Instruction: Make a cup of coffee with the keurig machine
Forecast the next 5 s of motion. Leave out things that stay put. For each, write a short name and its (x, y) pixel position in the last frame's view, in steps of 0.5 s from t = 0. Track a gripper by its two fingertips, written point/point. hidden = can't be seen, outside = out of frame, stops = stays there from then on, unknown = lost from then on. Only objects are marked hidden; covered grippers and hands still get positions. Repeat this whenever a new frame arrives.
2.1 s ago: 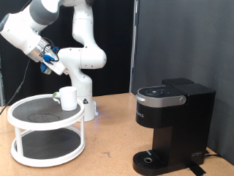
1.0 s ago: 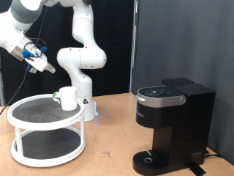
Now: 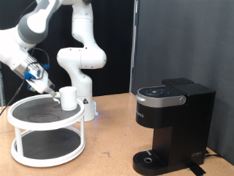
white mug: (68, 99) (68, 99) (68, 98) (68, 98) (69, 95) (70, 88) (71, 84) (84, 89) (98, 95) (105, 99) (107, 113)
gripper: (53, 89)/(53, 92) (58, 93)/(60, 100) (59, 94)/(61, 100) (60, 97)/(60, 98) (60, 97)/(60, 97) (61, 89)/(61, 89) (61, 84)/(61, 84) (74, 89)/(74, 89) (89, 95)/(89, 95) (95, 98)/(95, 98) (97, 109)/(97, 109)

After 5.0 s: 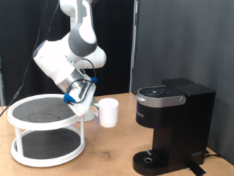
white mug: (107, 113) (112, 132) (122, 139) (135, 139) (142, 142) (146, 144) (147, 146) (149, 147) (151, 150) stops
gripper: (97, 109)/(97, 109) (101, 127)/(101, 127) (111, 135)/(111, 135) (124, 136)/(124, 136) (132, 138)/(132, 138) (136, 139)/(136, 140) (137, 142)/(137, 142) (137, 144)/(137, 144) (140, 140)/(140, 144) (130, 136)/(132, 146) (121, 129)/(122, 139)

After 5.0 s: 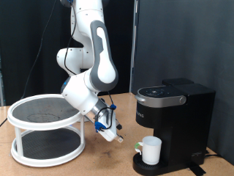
gripper: (121, 129)/(122, 139) (130, 114)/(134, 123) (131, 98)/(137, 107) (133, 84)/(140, 90) (137, 68)/(144, 72) (139, 58)/(145, 60) (145, 60)/(153, 57) (144, 58)/(157, 52) (144, 55)/(160, 52) (147, 60)/(165, 59) (150, 72)/(168, 72)

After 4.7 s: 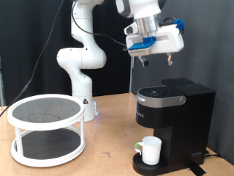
gripper: (149, 65)/(167, 65) (150, 76)/(168, 76) (153, 82)/(161, 82) (153, 85)/(154, 85) (152, 90)/(152, 90) (152, 91)/(152, 91) stops

